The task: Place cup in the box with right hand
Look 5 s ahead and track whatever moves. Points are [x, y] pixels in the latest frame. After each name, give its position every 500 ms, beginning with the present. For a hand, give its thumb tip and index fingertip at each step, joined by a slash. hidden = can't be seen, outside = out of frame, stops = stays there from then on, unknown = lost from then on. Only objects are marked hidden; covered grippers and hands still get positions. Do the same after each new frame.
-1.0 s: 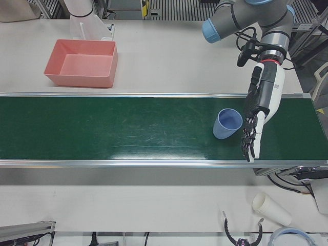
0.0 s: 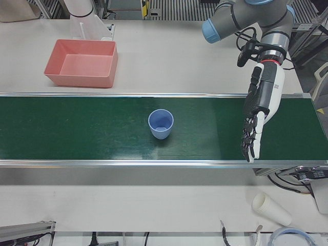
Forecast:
blue plastic cup: [161, 124] [124, 124] [88, 124] [55, 124] [21, 124] [3, 125] hidden hidden hidden hidden hidden

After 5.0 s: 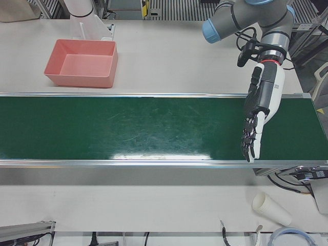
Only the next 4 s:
blue plastic cup: hidden hidden hidden hidden [76, 57] [82, 56] stops
left robot hand: outside outside outside outside [54, 12]/[65, 48] [42, 15]/[47, 52] outside outside outside

